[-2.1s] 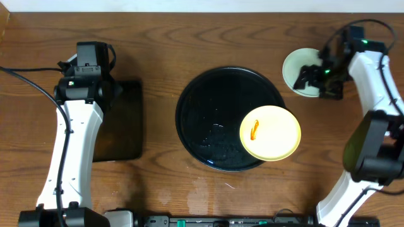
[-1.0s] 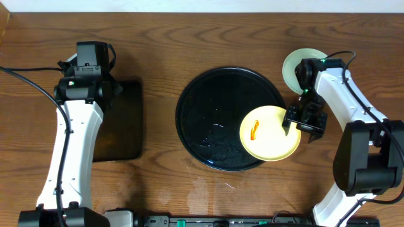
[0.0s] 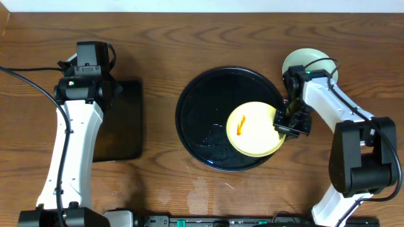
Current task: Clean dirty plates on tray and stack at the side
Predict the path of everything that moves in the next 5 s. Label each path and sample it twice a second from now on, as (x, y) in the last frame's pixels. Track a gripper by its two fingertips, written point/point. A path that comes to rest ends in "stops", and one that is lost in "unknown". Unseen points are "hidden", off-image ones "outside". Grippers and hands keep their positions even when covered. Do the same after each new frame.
yellow plate: (256, 129) (242, 124) (242, 124) (236, 116) (230, 108) (227, 104) stops
green and orange sponge: hidden hidden hidden hidden (207, 77) (221, 86) (227, 98) (216, 96) (203, 77) (221, 89) (214, 84)
robot's left gripper: (97, 93)/(98, 92) (97, 93)/(98, 92) (97, 93)/(98, 92) (116, 83)/(117, 82) (183, 75)/(185, 75) (224, 83)/(225, 83) (229, 104)/(230, 103) (203, 99)/(204, 98) (204, 79)/(205, 79) (224, 94)/(225, 93) (203, 90)/(204, 89)
robot's right gripper: (282, 138)/(284, 139) (268, 124)/(271, 124) (265, 120)/(272, 121) (256, 108)/(256, 108) (253, 100)/(253, 100) stops

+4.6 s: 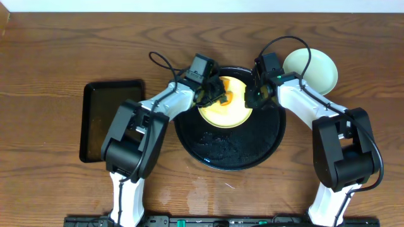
yellow plate: (225, 102) (225, 102) (225, 103) (225, 103) (225, 102) (229, 92) (232, 66) (231, 59) (247, 61) (295, 52) (329, 51)
green and orange sponge: (224, 91) (211, 82) (213, 90) (218, 105) (179, 93) (127, 92) (110, 97) stops
robot's left gripper: (220, 93)/(221, 92) (200, 84)/(201, 84) (224, 95)/(225, 95) (207, 110)/(208, 110) (176, 76)/(177, 75) (110, 89)/(111, 88) (105, 95)/(106, 94) stops
robot's right gripper: (252, 102)/(252, 102) (252, 102)/(252, 102) (252, 102)/(252, 102) (253, 102)/(253, 102) (255, 102)/(255, 102) (249, 77)/(249, 77) (261, 45)/(261, 45) (235, 44)/(235, 44) (247, 43)/(247, 43) (333, 43)/(333, 43) (355, 60)/(355, 60)

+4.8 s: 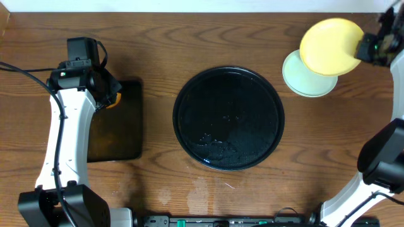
yellow plate: (332, 47) (323, 57) (315, 68) (311, 72) stops
green and orange sponge: (110, 97) (107, 101) (103, 106) (109, 117) (115, 122) stops
robot's left gripper: (105, 94)/(106, 93) (105, 94)/(106, 93) (97, 97)/(98, 96) (108, 119)/(112, 116) (100, 123)/(119, 109) (71, 87)/(93, 68) stops
robot's right gripper: (365, 51)/(365, 51) (335, 63)/(348, 69) (314, 64)/(339, 74) (310, 43)/(341, 51) (318, 41)/(352, 48) (322, 72)/(359, 80) (319, 81)/(355, 90) (317, 82)/(353, 92) (300, 81)/(337, 83) (291, 112)/(326, 108) (296, 122)/(331, 120)

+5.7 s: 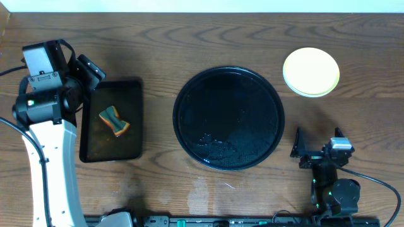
robot's left gripper: (71, 88)/(94, 68) (71, 88)/(94, 68) (71, 88)/(94, 68) (71, 88)/(94, 68) (89, 118)/(112, 101) (109, 131)/(132, 119) (114, 133)/(139, 128) (109, 131)/(136, 127) stops

